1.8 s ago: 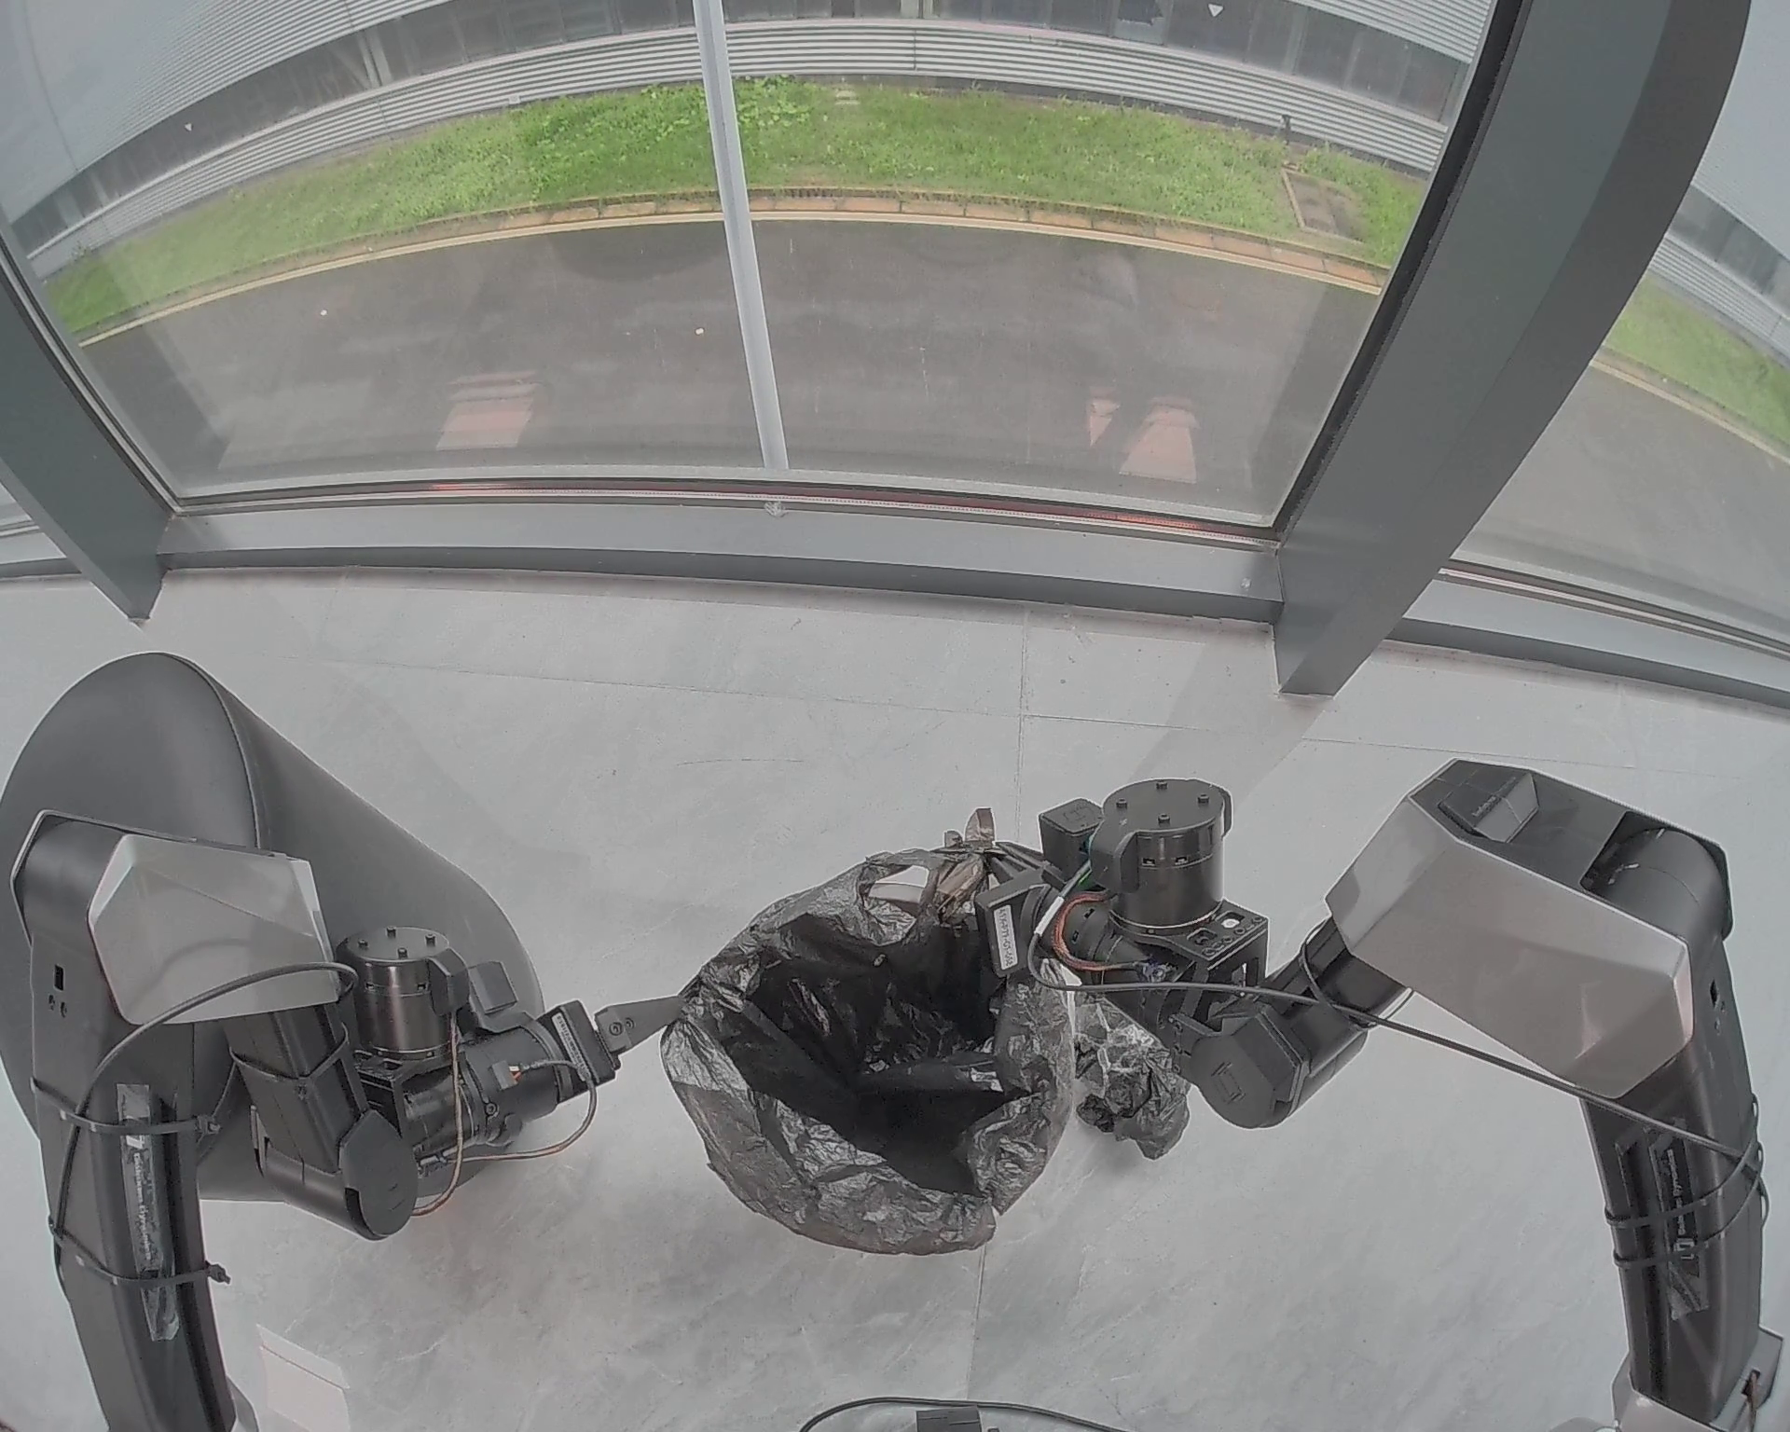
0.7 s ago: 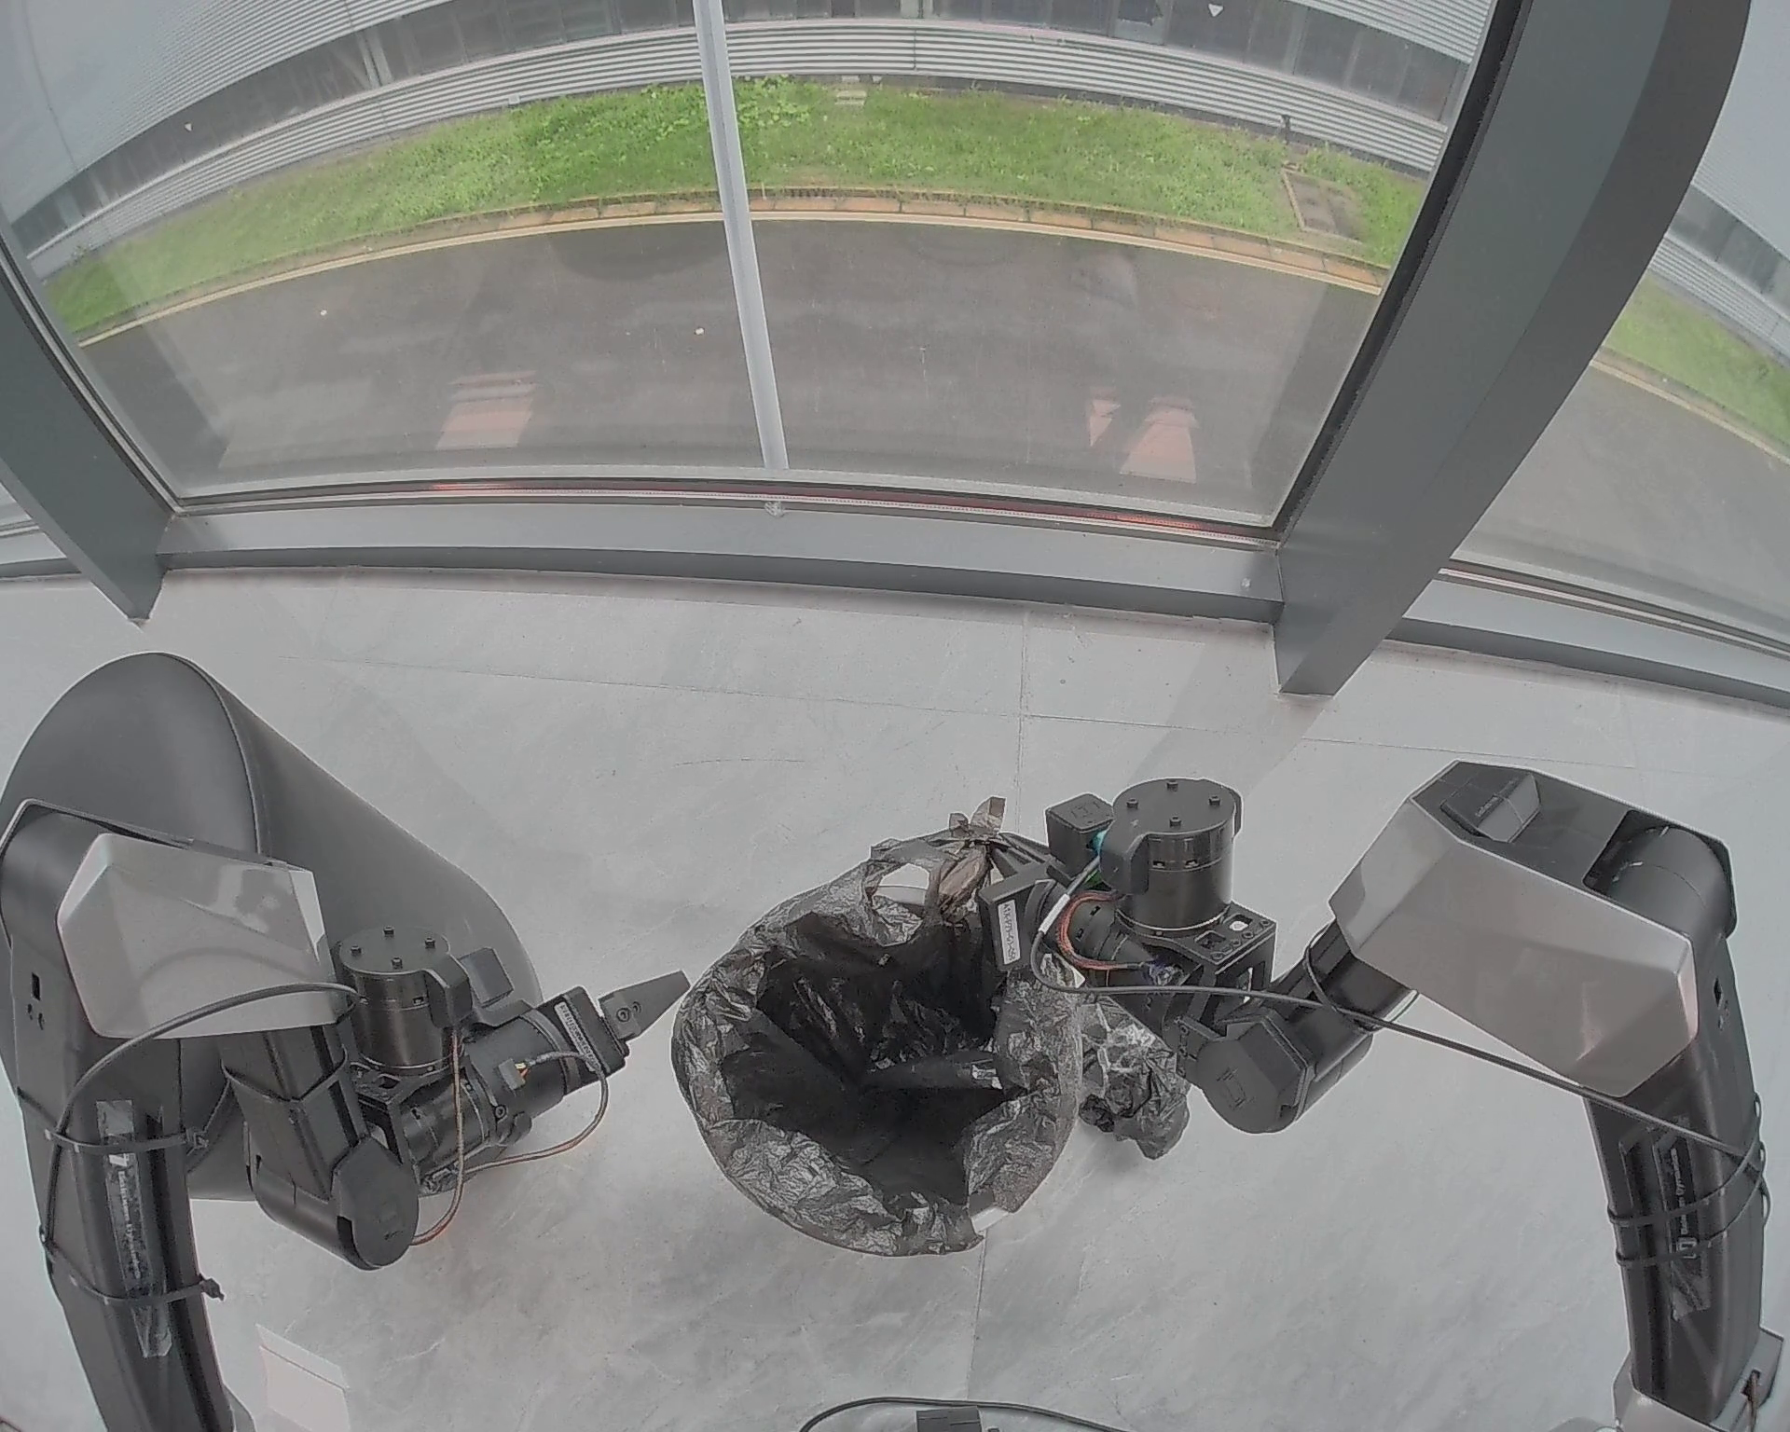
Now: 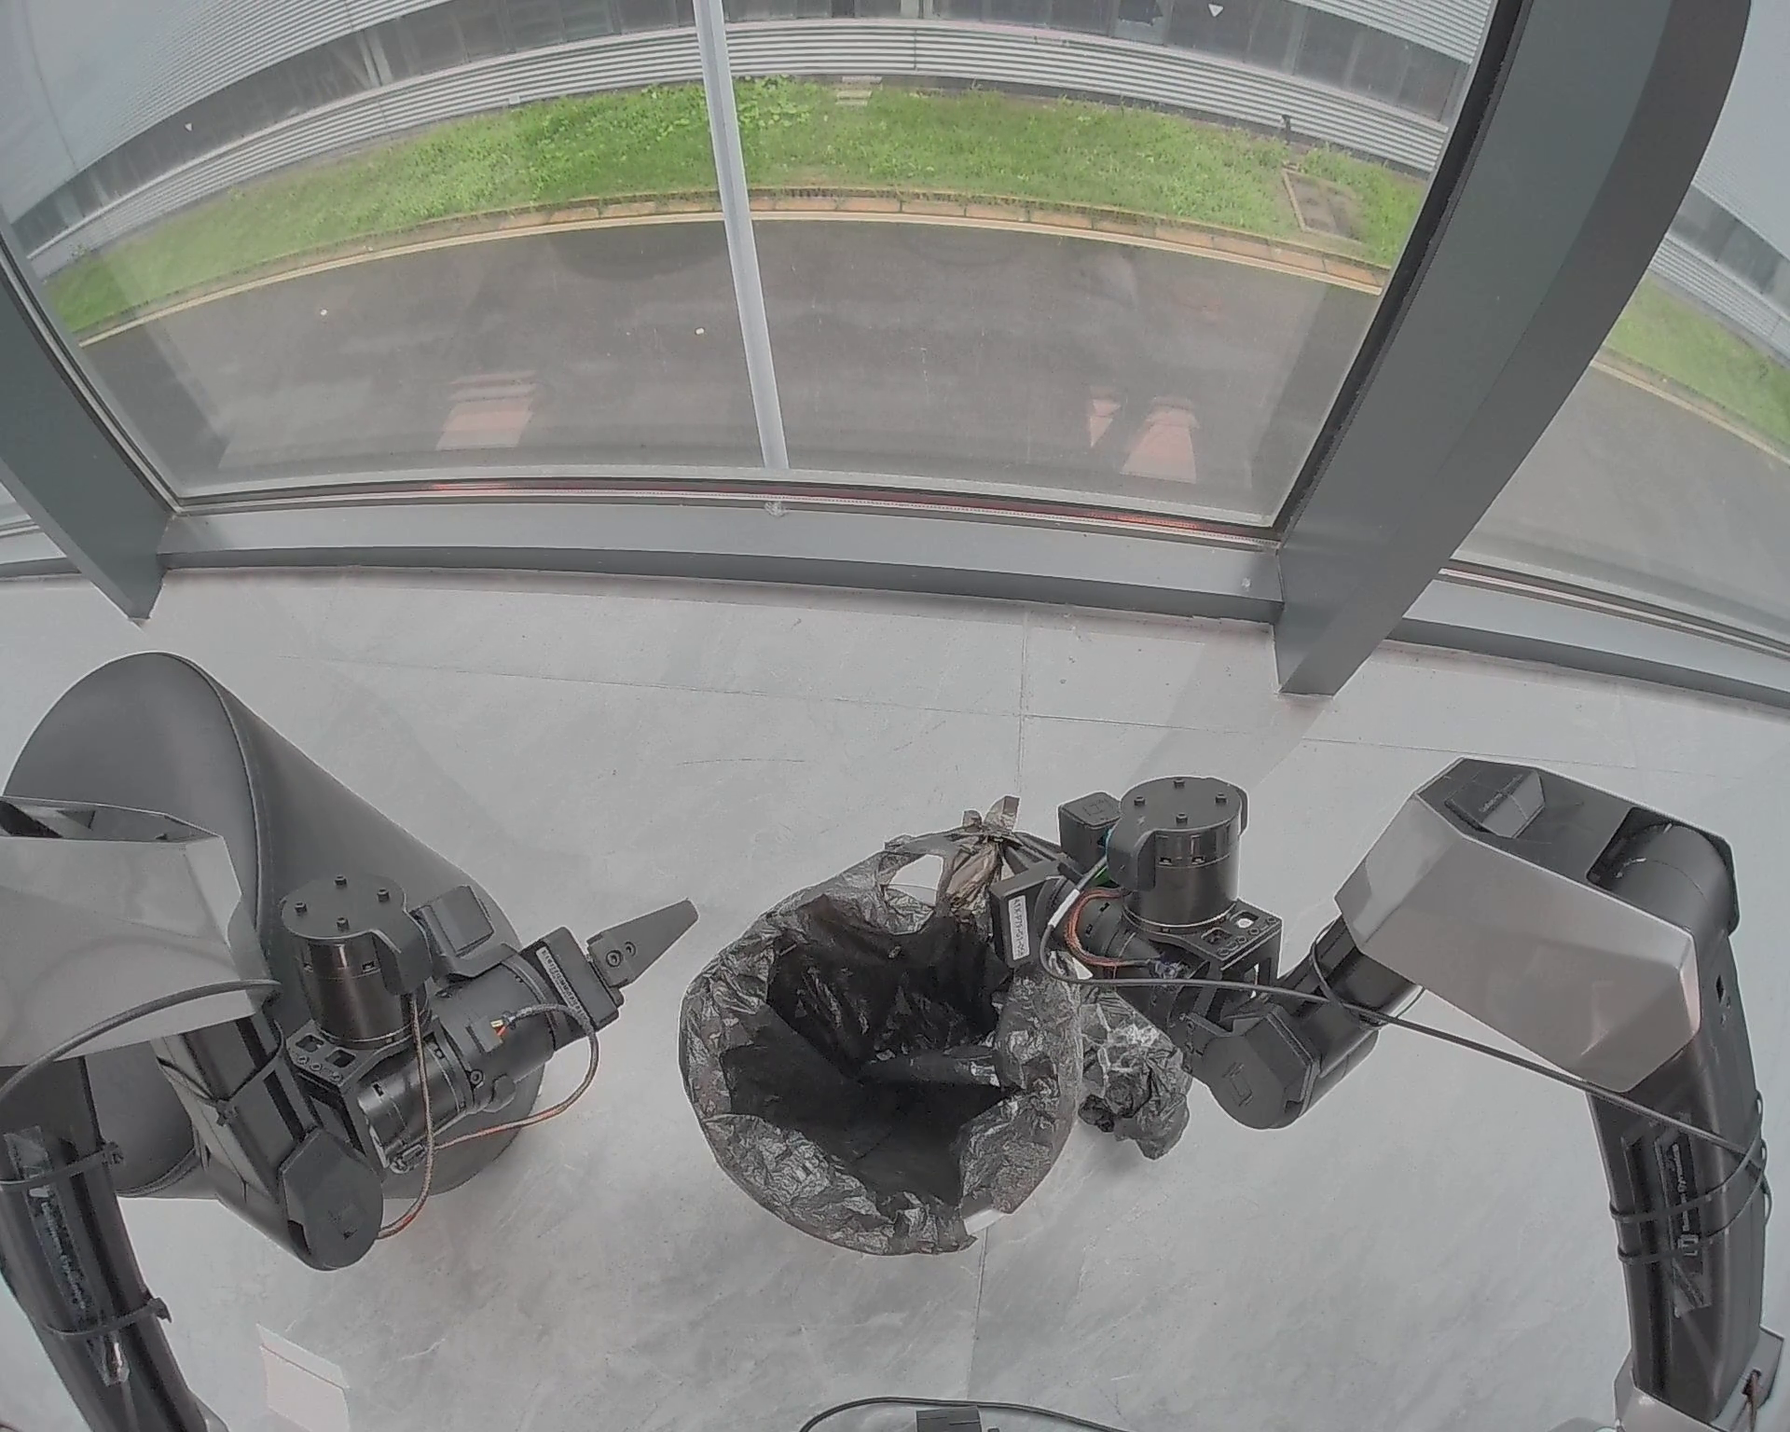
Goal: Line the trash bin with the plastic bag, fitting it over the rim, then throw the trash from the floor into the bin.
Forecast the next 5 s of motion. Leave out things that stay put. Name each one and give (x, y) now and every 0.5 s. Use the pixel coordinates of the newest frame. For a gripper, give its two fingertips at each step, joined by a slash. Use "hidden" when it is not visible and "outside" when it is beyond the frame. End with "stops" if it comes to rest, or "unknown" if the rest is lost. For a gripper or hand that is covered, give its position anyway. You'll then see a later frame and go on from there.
robot's left gripper: (615, 962)/(701, 918) (612, 956)/(698, 912) (609, 956)/(695, 911) (614, 980)/(700, 936) (637, 1045)/(723, 1005) (682, 973)/(770, 930) (903, 1017)/(1008, 1001) (921, 1011)/(1038, 1007) (863, 952)/(980, 949) (831, 966)/(950, 972) (830, 989)/(952, 996)
robot's right gripper: (1011, 845)/(1016, 842) (950, 860)/(1076, 819) (927, 852)/(1060, 809) (1041, 863)/(1163, 845) (1072, 884)/(1185, 885) (1031, 864)/(1148, 873) (1005, 827)/(1123, 841) (1017, 807)/(1132, 825) stops

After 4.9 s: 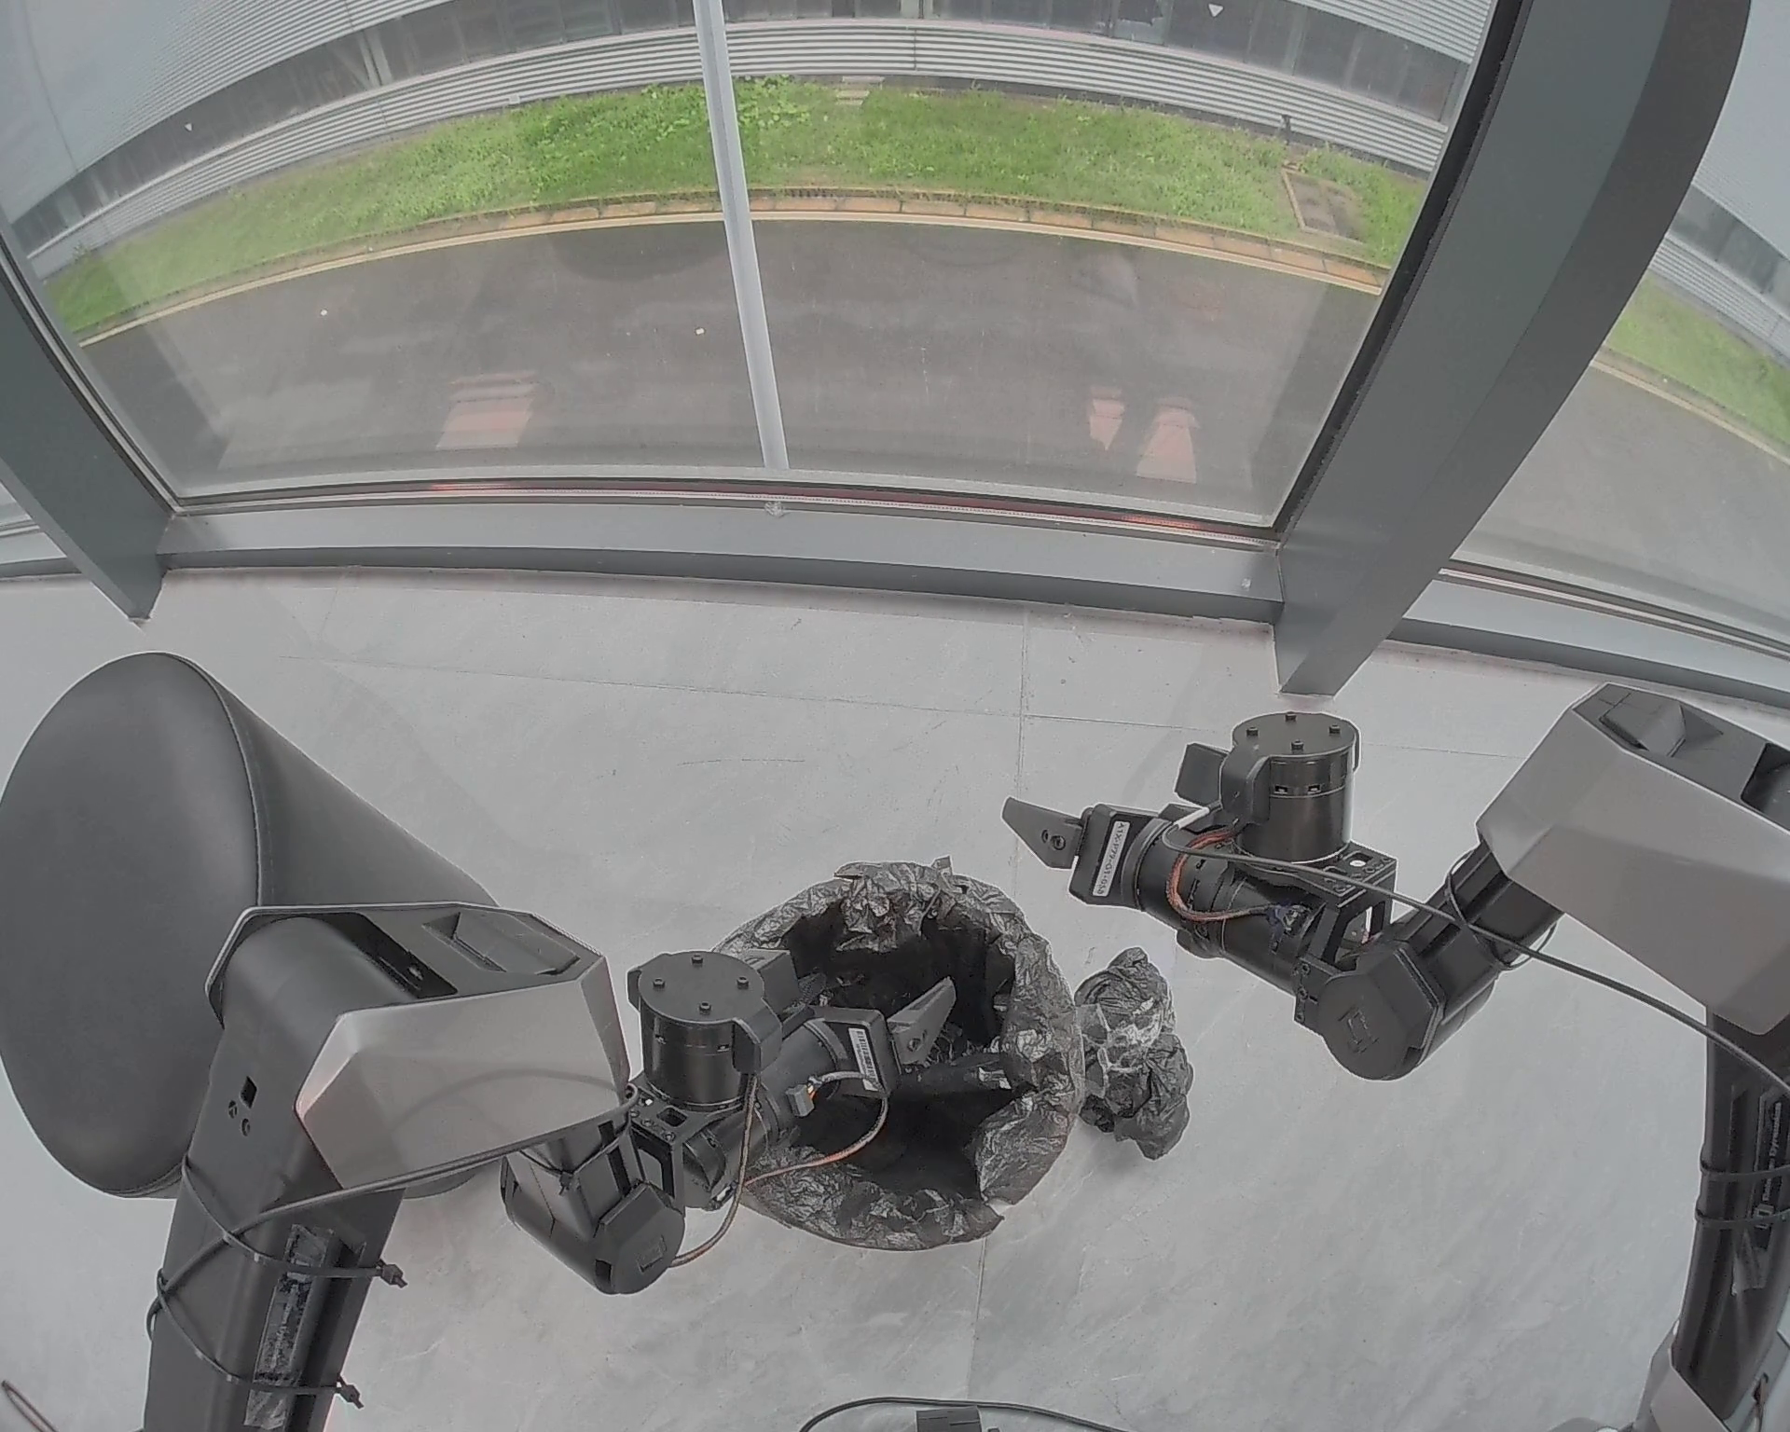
robot's left gripper: (830, 985)/(950, 993) (859, 1035)/(991, 1040) (762, 954)/(890, 939) (628, 914)/(740, 880) (572, 896)/(678, 856) (547, 894)/(646, 851) (557, 924)/(647, 878) (554, 953)/(639, 906) stops
robot's right gripper: (1016, 809)/(1130, 827) (1015, 814)/(1129, 830) (1014, 822)/(1129, 837) (1034, 902)/(1151, 892) (1092, 942)/(1204, 928) (1136, 963)/(1242, 947) (1112, 962)/(1216, 938) (1096, 972)/(1198, 946) (1075, 965)/(1176, 944) (1088, 1087)/(1189, 1069) (1095, 1128)/(1198, 1122)

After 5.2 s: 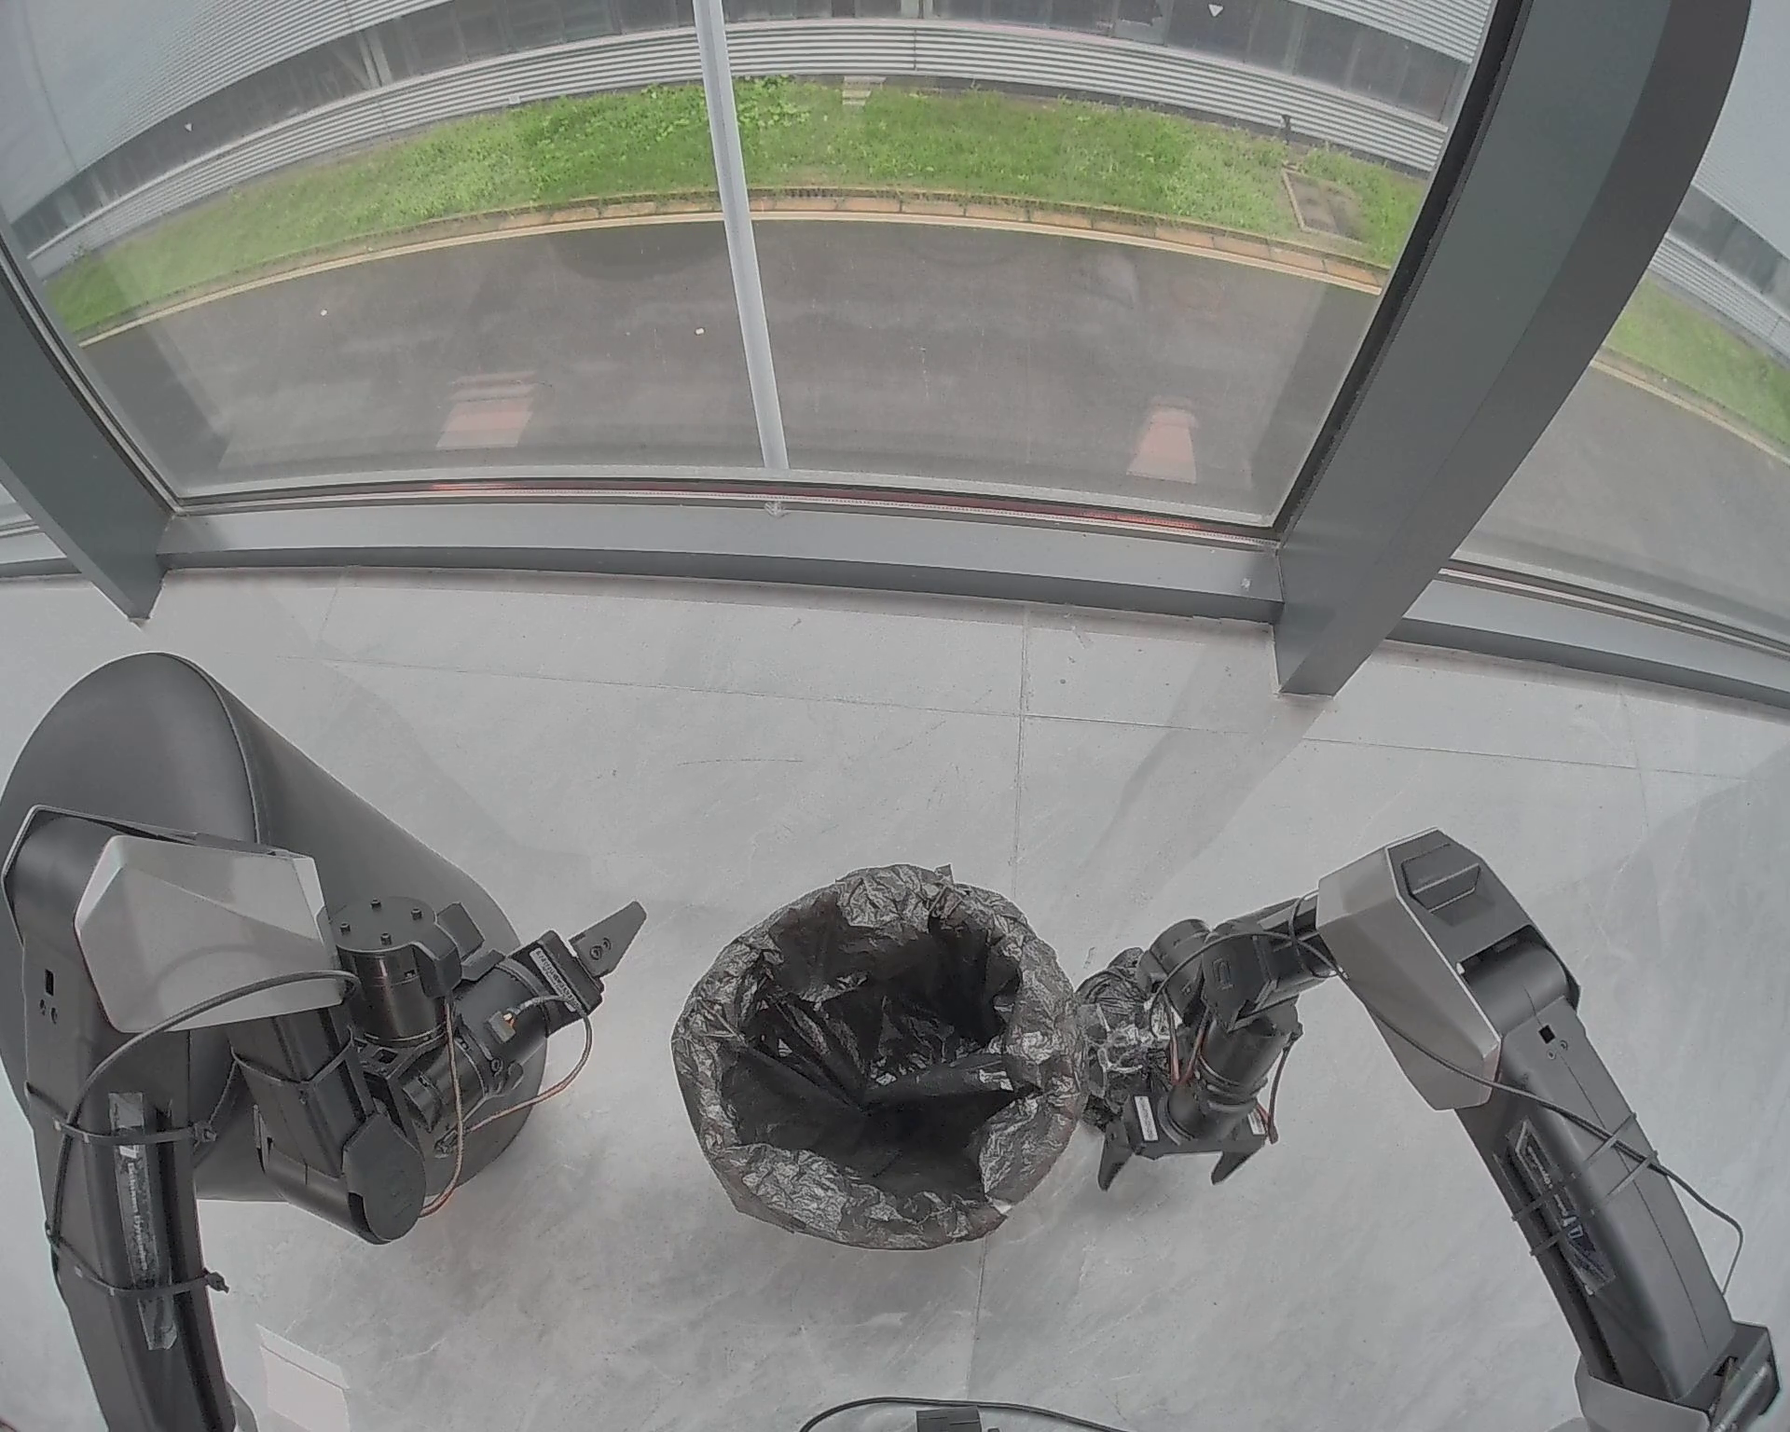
crumpled black and white trash bundle: (1130, 1054) (1130, 1054) (1130, 1054) (1130, 1054) (1129, 1058) (1128, 1066) (1122, 1079) (1128, 1049) (1139, 944) (1113, 816) (1018, 805)
robot's right gripper: (1107, 1184)/(1212, 1178) (1190, 1235)/(1195, 1234) (1199, 1119)/(1204, 1119) (1135, 1083)/(1191, 1056) (1096, 1046)/(1195, 996) (1069, 1073)/(1161, 1011) (1104, 1071)/(1150, 1040) (1135, 1038)/(1141, 1033) (1155, 916)/(1162, 910) (1122, 781)/(1130, 773) (1036, 733)/(1045, 722)

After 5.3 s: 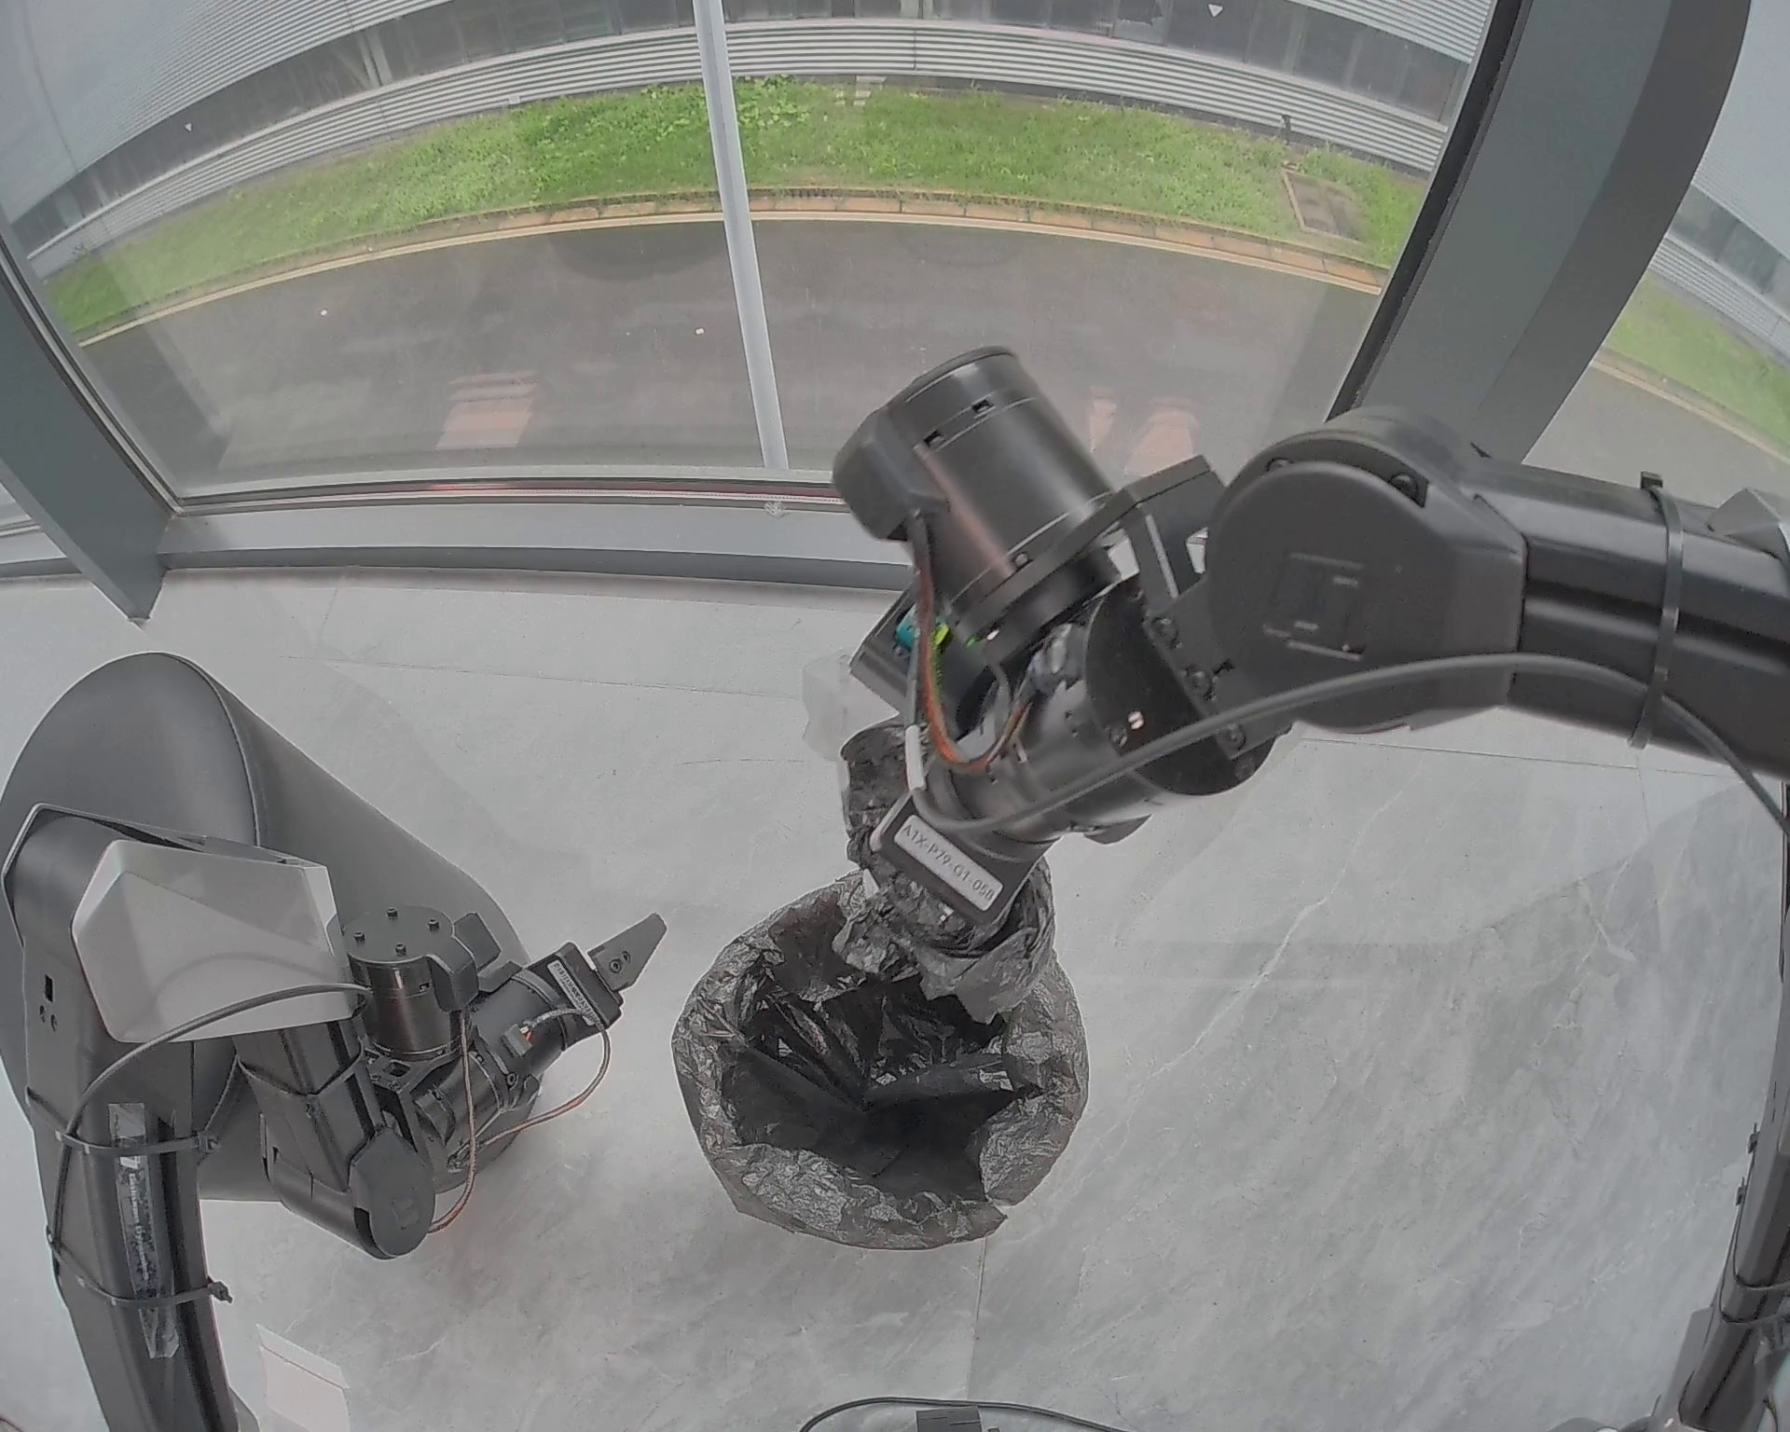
crumpled black and white trash bundle: (937, 847) (923, 951) (915, 986) (906, 1021) (887, 1038) (870, 1049) (866, 1060) (862, 1072) stops
robot's left gripper: (576, 974)/(667, 929) (570, 961)/(661, 916) (542, 896)/(635, 848) (348, 783)/(485, 778) (177, 927)/(315, 951) (111, 1056)/(241, 1098) (108, 1167)/(240, 1223) (56, 1171)/(179, 1214) (44, 1170)/(164, 1212) stops
robot's right gripper: (957, 805)/(966, 792) (929, 907)/(937, 895) (924, 950)/(932, 939) (908, 978)/(915, 967) (846, 1051)/(929, 935) (831, 1066)/(938, 933) (859, 1196)/(1006, 1119) (836, 1175)/(974, 1138) (811, 1147)/(929, 1077) (777, 1129)/(871, 1031) (825, 1124)/(905, 1027)

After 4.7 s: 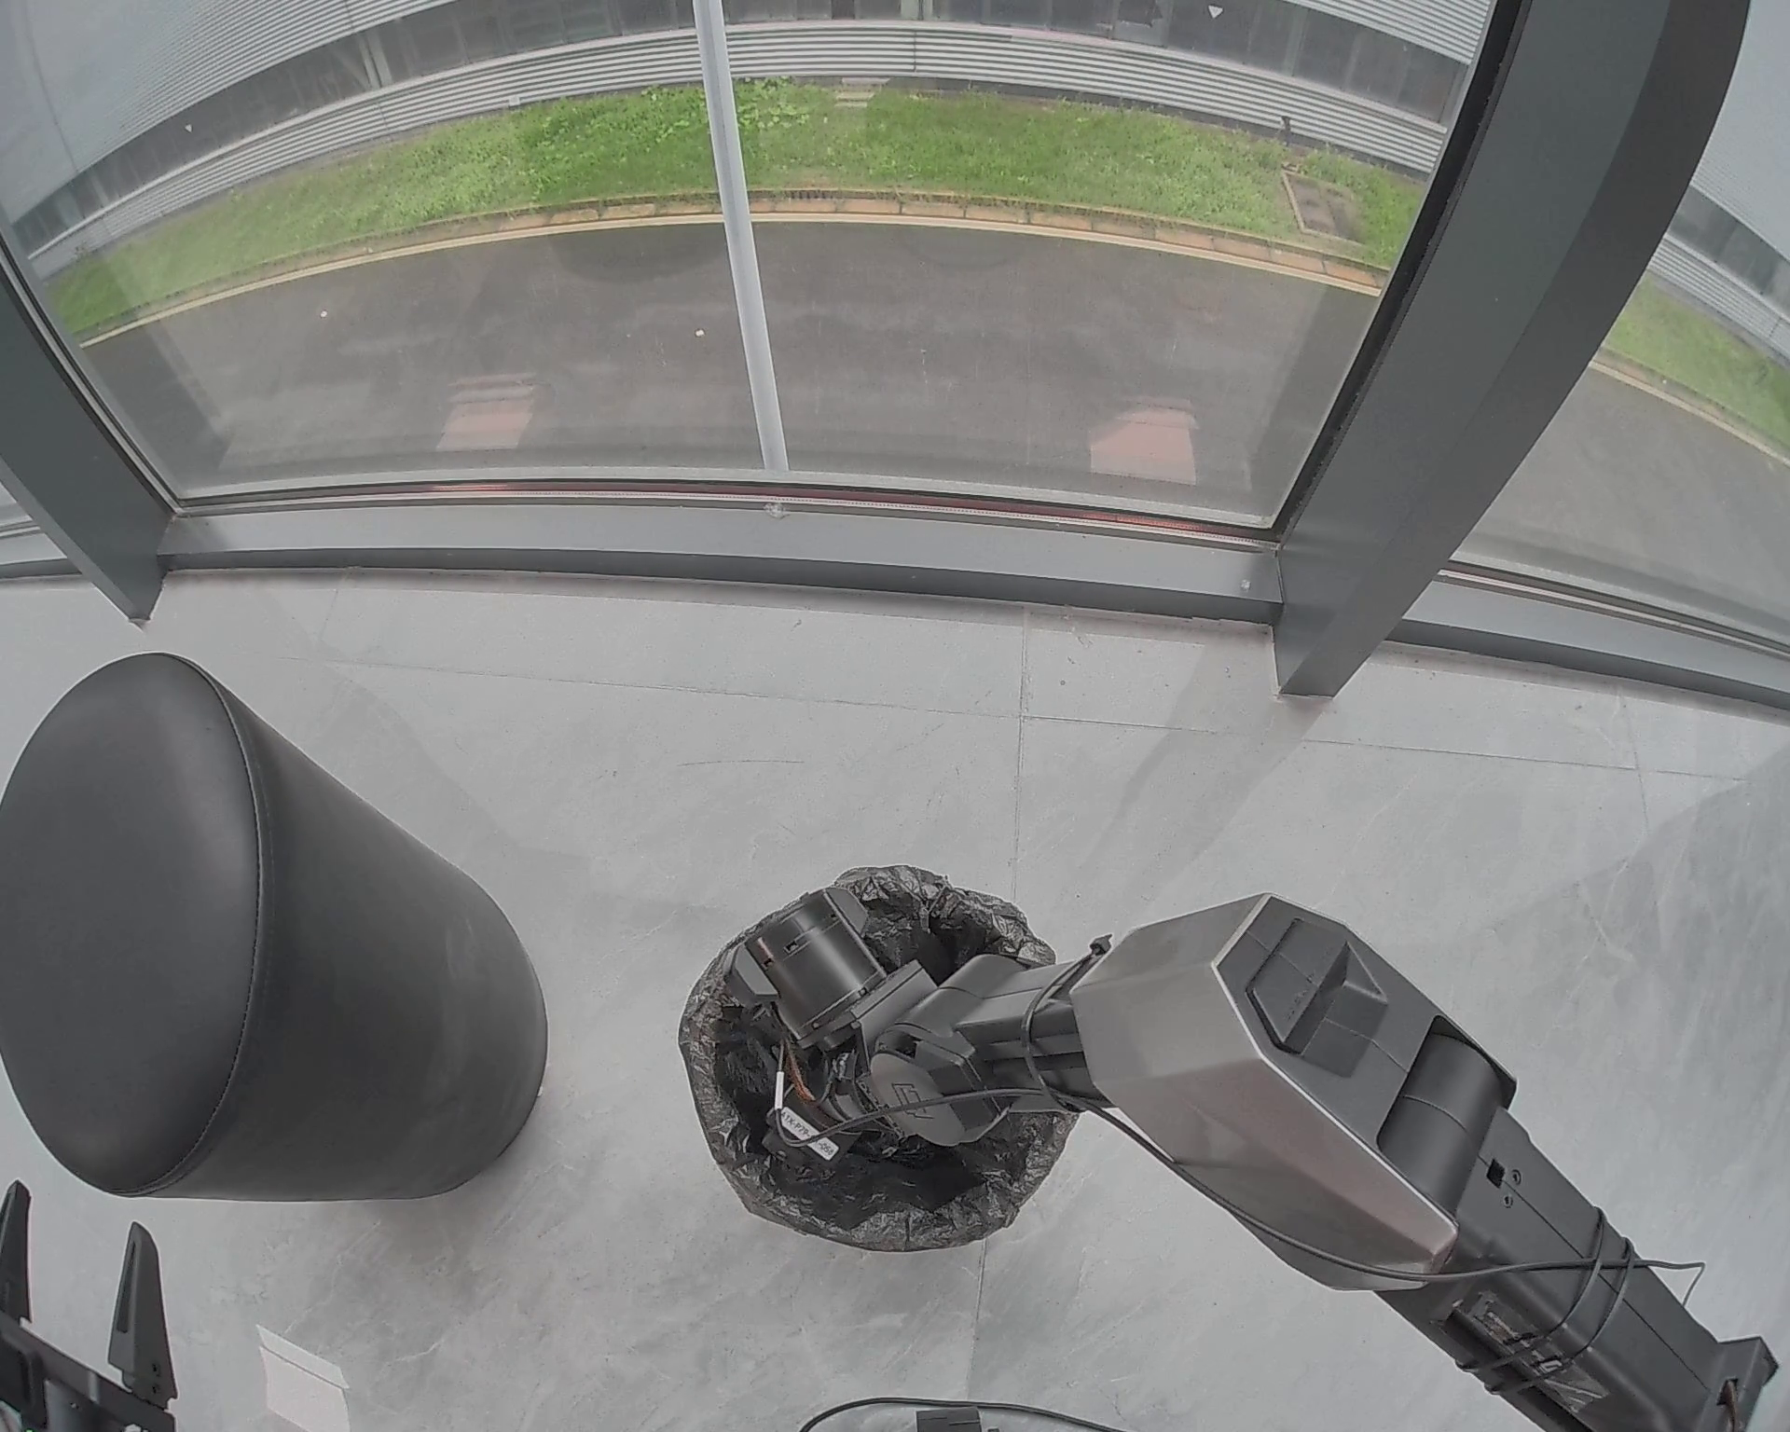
robot's right gripper: (784, 1124)/(868, 1022) (830, 1117)/(911, 1022) (828, 1094)/(910, 996) (809, 1041)/(900, 923) (942, 1030)/(1032, 882) (1289, 1132)/(1362, 955) (1415, 1070)/(1527, 948) (1568, 1026)/(1661, 935) (1558, 1110)/(1673, 1062) (1766, 1057)/outside outside

